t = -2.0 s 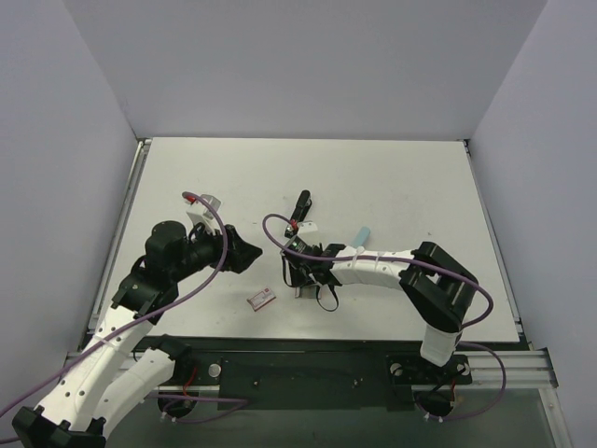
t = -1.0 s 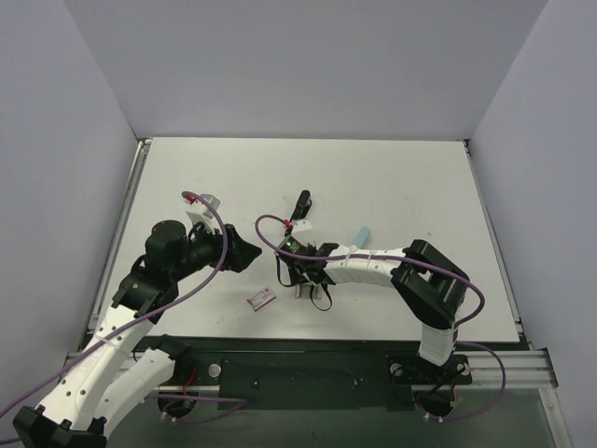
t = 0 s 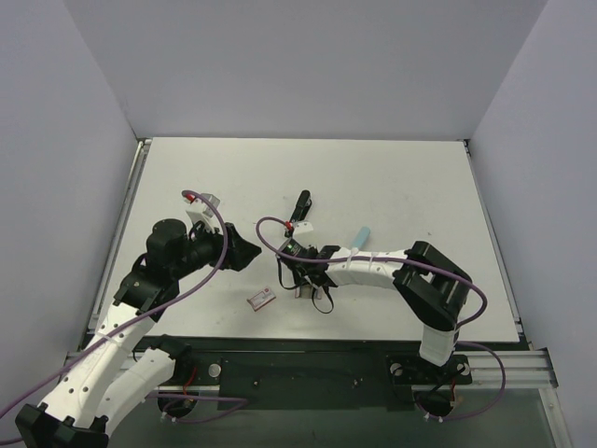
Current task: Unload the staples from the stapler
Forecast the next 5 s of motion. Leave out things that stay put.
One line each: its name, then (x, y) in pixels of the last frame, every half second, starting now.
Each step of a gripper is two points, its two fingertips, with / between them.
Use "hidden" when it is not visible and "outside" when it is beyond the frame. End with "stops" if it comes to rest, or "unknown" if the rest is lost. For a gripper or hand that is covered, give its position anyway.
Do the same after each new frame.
robot's right gripper: (302, 275)/(304, 274) (304, 275)/(306, 275) (301, 274)/(311, 272) (302, 275)/(313, 275) (301, 277)/(312, 277) (300, 278)/(307, 278) (302, 277)/(303, 277) (306, 273)/(308, 273) (305, 278)/(307, 278) (308, 285)/(309, 285) (308, 288)/(309, 288)

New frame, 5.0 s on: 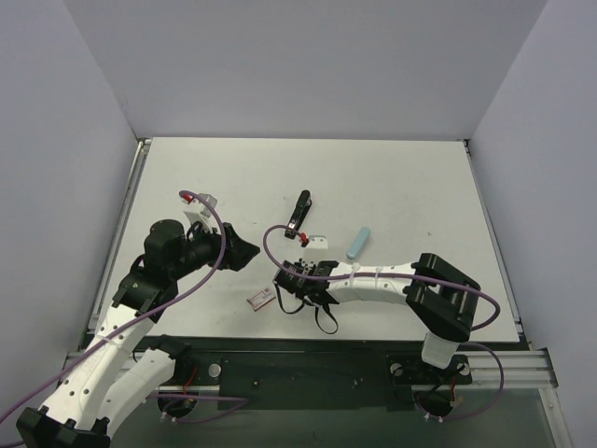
robot's left gripper: (237, 244)/(259, 248) (237, 244)/(259, 248) (237, 244)/(259, 248) (239, 245)/(261, 249) (257, 272)/(270, 275) (253, 298)/(253, 298) (240, 303)/(240, 303) stops
robot's right gripper: (308, 287)/(309, 287) (306, 288)/(308, 288) (304, 289)/(309, 289) (310, 279)/(317, 279) (337, 284)/(344, 284) (339, 288)/(346, 289) (329, 289)/(336, 289) (319, 289)/(326, 289) stops

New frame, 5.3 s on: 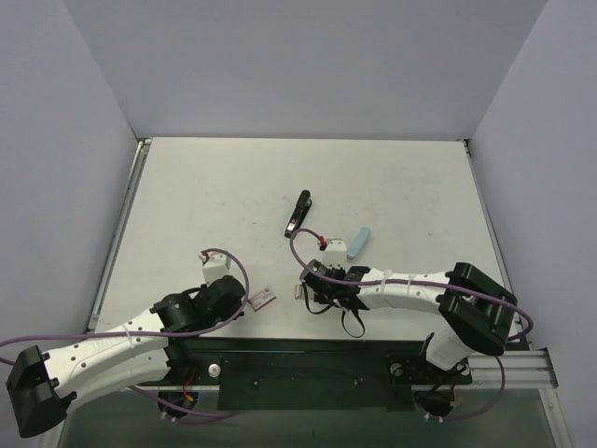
red and white staple box sleeve: (261, 299) (261, 299) (261, 299) (261, 299) (261, 299) (261, 299) (262, 298) (263, 298) (266, 300) (270, 301) (275, 301)
small white staple tray: (308, 292) (308, 292) (307, 292) (305, 292) (304, 292) (298, 291) (290, 288) (284, 286) (288, 290) (296, 293) (303, 295)
robot's left gripper: (239, 304)/(239, 304) (239, 304)/(239, 304) (239, 304)/(239, 304) (239, 304)/(239, 304) (239, 311)/(239, 311) (241, 311)/(241, 311) (246, 304)/(246, 304) (249, 302)/(249, 302) (250, 302)/(250, 302) (254, 303)/(254, 303) (260, 303)/(260, 303)
robot's right gripper: (320, 292)/(323, 292) (318, 292)/(322, 292) (316, 291)/(319, 291) (318, 291)/(318, 291) (315, 289)/(315, 289) (309, 286)/(309, 286) (296, 283)/(296, 283) (294, 282)/(294, 282) (299, 288)/(299, 288) (308, 292)/(308, 292) (316, 294)/(316, 294)

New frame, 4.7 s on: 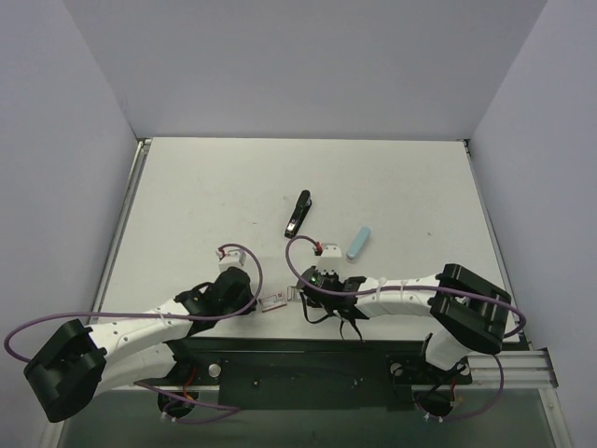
red and white staple box sleeve: (272, 301) (276, 301) (276, 301) (276, 301) (276, 301) (278, 300) (279, 300) (281, 300) (282, 302) (284, 306) (287, 309)
small white staple tray: (299, 294) (304, 295) (303, 297) (298, 298) (292, 298) (290, 298) (288, 297) (287, 297) hidden hidden hidden
robot's left gripper: (254, 303)/(254, 303) (261, 303)/(261, 303) (261, 303)/(261, 303) (261, 303)/(261, 303) (262, 303)/(262, 303) (263, 303)/(263, 303) (267, 304)/(267, 304) stops
robot's right gripper: (312, 293)/(312, 293) (316, 295)/(316, 295) (316, 296)/(316, 296) (314, 296)/(314, 296) (312, 294)/(312, 294) (310, 293)/(310, 293) (310, 289)/(310, 289) (307, 290)/(307, 290) (299, 296)/(299, 296) (296, 300)/(297, 300) (303, 300)/(308, 298)

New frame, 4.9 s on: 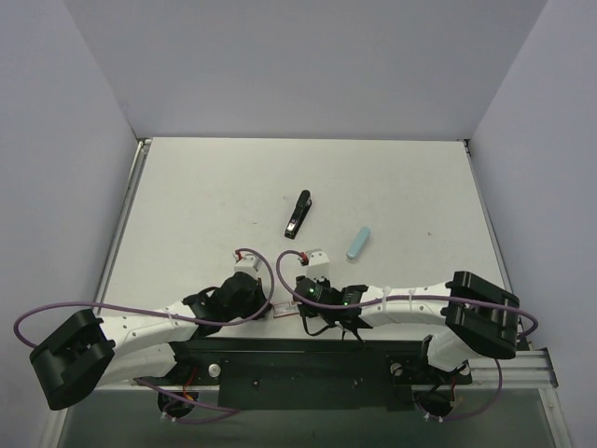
robot's left gripper: (269, 307)/(269, 307) (271, 307)/(271, 307) (272, 308)/(272, 308) (272, 308)/(272, 308) (272, 308)/(272, 308) (268, 310)/(268, 310) (253, 308)/(261, 309) (244, 291)/(271, 293) (238, 270)/(267, 274) (230, 254)/(261, 258) (223, 243)/(254, 248)
robot's right gripper: (302, 301)/(306, 300) (316, 299)/(316, 299) (311, 301)/(311, 301) (302, 303)/(302, 303) (299, 303)/(299, 303) (306, 302)/(306, 302) (314, 292)/(337, 289) (322, 282)/(356, 278) (336, 270)/(372, 267) (346, 255)/(383, 253) (348, 240)/(387, 238)

